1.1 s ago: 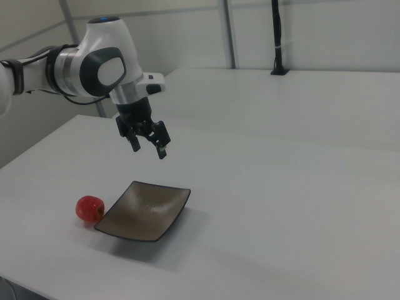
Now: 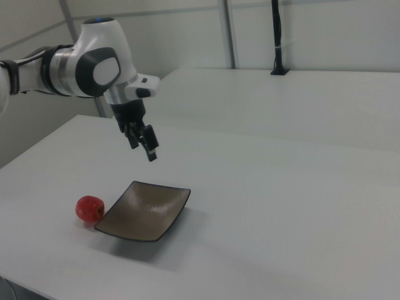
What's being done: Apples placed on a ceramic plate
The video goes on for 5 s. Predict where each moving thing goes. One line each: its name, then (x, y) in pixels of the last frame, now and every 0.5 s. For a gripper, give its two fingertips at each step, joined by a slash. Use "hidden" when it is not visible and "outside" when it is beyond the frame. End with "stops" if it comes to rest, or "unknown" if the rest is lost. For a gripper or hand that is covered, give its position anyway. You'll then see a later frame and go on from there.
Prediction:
red apple: (90, 209) (90, 209) (90, 209) (90, 209) (91, 209) (91, 208) (91, 200) (89, 182) (112, 180) (137, 179) (140, 190)
gripper: (153, 160)/(137, 148) (118, 171)/(116, 155) (84, 189)/(96, 171) (78, 197)/(91, 178) (79, 206)/(91, 188) (81, 211)/(92, 193) (83, 211)/(91, 197) (81, 188)/(88, 173) (108, 178)/(113, 164) (130, 183)/(135, 166) (128, 186)/(134, 166)

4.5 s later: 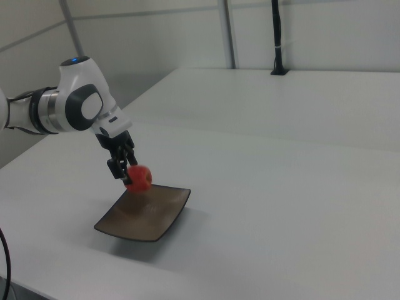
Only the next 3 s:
red apple: (138, 179) (140, 190) (143, 201) (144, 209) (142, 213) (141, 216) (140, 217)
gripper: (130, 183)/(135, 166) (128, 185)/(134, 166) (132, 179)/(130, 162) (141, 171)/(119, 167) (156, 166)/(130, 165) (159, 149)/(133, 142) (160, 148)/(134, 140)

